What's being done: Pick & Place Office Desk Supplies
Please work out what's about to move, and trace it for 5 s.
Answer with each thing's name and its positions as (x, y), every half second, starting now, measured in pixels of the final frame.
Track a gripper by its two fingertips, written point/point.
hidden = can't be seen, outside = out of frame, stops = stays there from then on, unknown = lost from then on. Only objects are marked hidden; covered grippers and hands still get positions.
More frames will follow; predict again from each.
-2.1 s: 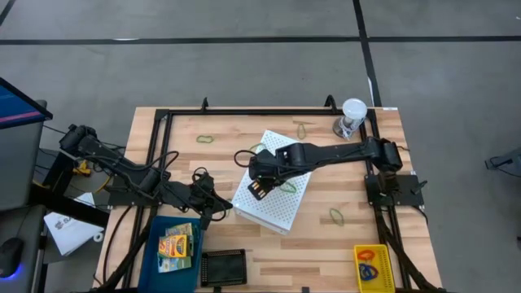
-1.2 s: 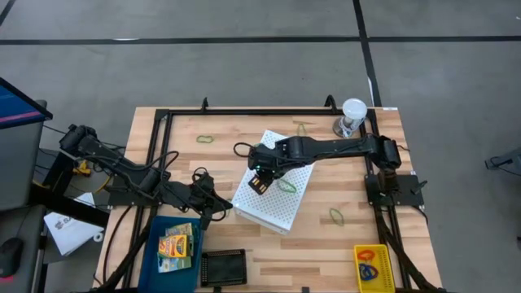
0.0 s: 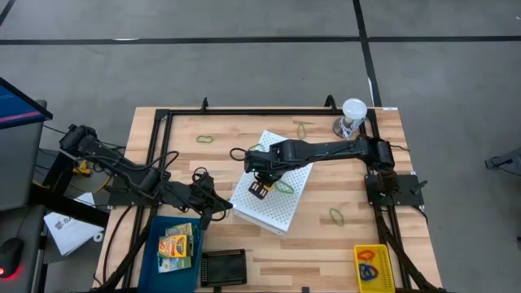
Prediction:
small yellow scissors: (264, 186) (265, 189) (274, 190) hidden hidden hidden hidden hidden hidden hidden hidden
robot's right gripper: (262, 180)/(263, 179) (265, 179)/(265, 179) (276, 179)/(276, 179) (298, 197)/(298, 197) (320, 224)/(320, 224) (356, 253)/(356, 253) (373, 258)/(373, 258) (378, 261)/(378, 261) (381, 259)/(381, 259) (372, 259)/(380, 254) (330, 225)/(337, 221)

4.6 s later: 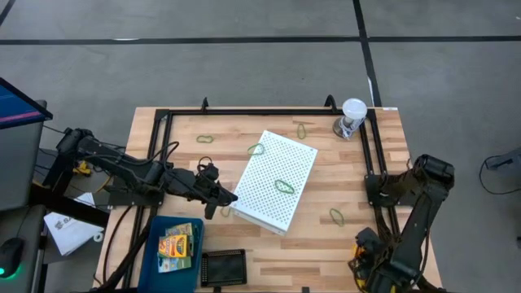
robot's left gripper: (238, 198)/(238, 198) (235, 202)/(235, 202) (211, 196)/(211, 197) (218, 153)/(222, 159) (199, 131)/(205, 137) (199, 139)/(206, 145) (208, 142)/(213, 146) (206, 138)/(212, 142) stops
robot's right gripper: (366, 256)/(374, 251) (320, 218)/(328, 213) (298, 201)/(306, 197) (293, 196)/(300, 193) (291, 193)/(298, 191) (291, 197)/(299, 195) (293, 199)/(300, 197) (293, 199)/(300, 197) (293, 197)/(300, 195) stops

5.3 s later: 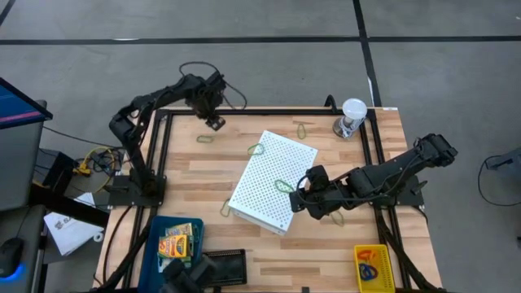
robot's left gripper: (206, 119)/(212, 125) (210, 122)/(216, 126) (203, 133)/(209, 137) (200, 139)/(206, 144) (202, 139)/(208, 143) (209, 135)/(216, 138) (211, 128)/(218, 131) (208, 133)/(214, 136) stops
robot's right gripper: (292, 196)/(299, 194) (293, 200)/(301, 197) (294, 200)/(301, 198) (294, 200)/(301, 198) (294, 202)/(302, 200) (295, 203)/(302, 201) (295, 202)/(302, 200) (295, 204)/(302, 202) (295, 204)/(302, 202) (295, 206)/(303, 204) (296, 208)/(303, 207)

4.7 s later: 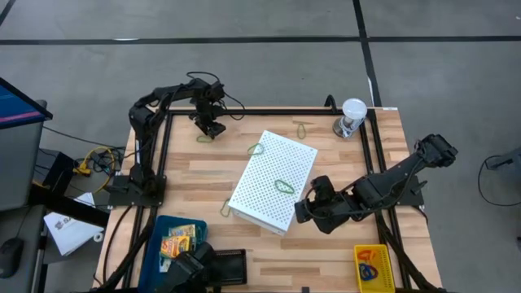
robot's left gripper: (207, 135)/(213, 139) (209, 135)/(214, 138) (201, 132)/(207, 135) (191, 133)/(198, 136) (191, 136)/(197, 139) (193, 137)/(198, 140) (196, 136)/(199, 138) (197, 137)/(200, 138) (198, 137)/(200, 139) (199, 137)/(199, 137) (204, 130)/(204, 130)
robot's right gripper: (296, 207)/(303, 206) (296, 209)/(304, 207) (297, 210)/(304, 208) (298, 211)/(305, 209) (296, 227)/(303, 225) (288, 227)/(294, 226) (285, 220)/(290, 218) stops

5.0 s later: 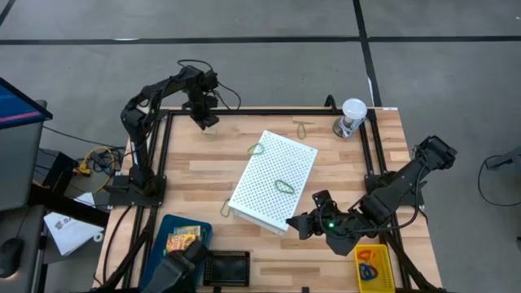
green rubber band: (209, 131) (215, 169) (221, 207) (239, 210) (260, 205) (264, 201) (265, 198) (265, 197) (265, 198) (261, 211) (246, 241)
robot's left gripper: (204, 130)/(204, 130) (196, 149)/(196, 149) (202, 201)/(202, 201) (257, 202)/(257, 202) (264, 195)/(264, 195) (265, 189)/(265, 189) (267, 186)/(267, 186) (267, 186)/(267, 186) (267, 186)/(267, 186) (257, 180)/(257, 180) (238, 167)/(239, 170)
robot's right gripper: (286, 221)/(292, 219) (287, 214)/(292, 212) (287, 199)/(292, 197) (278, 207)/(282, 201) (274, 205)/(280, 196) (269, 199)/(275, 191) (261, 201)/(268, 192) (258, 200)/(263, 192) (260, 197)/(260, 197) (258, 208)/(258, 208) (240, 249)/(240, 249)

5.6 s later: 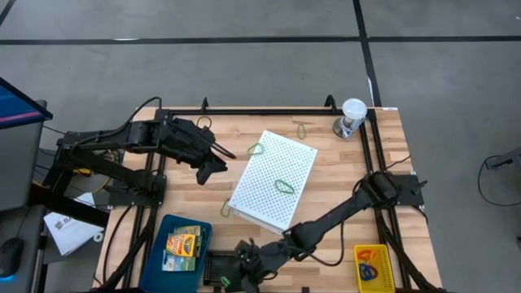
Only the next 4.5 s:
green rubber band: (225, 282) (228, 272) (229, 268) (228, 265) (227, 260) (225, 244) (224, 234) stops
robot's left gripper: (226, 165)/(228, 169) (224, 162)/(225, 167) (223, 162)/(224, 166) (223, 162)/(224, 166) (223, 163)/(224, 167) (222, 163)/(223, 167) (205, 179)/(207, 183) (215, 211)/(216, 215) (220, 226)/(219, 231) (226, 229)/(223, 241)
robot's right gripper: (225, 290)/(225, 290) (225, 274)/(225, 274) (226, 268)/(226, 268) (224, 268)/(225, 266) (223, 267)/(225, 264) (223, 265)/(225, 262) (235, 250)/(237, 247) (273, 231)/(276, 229) (292, 225)/(295, 222) (295, 222)/(298, 220)

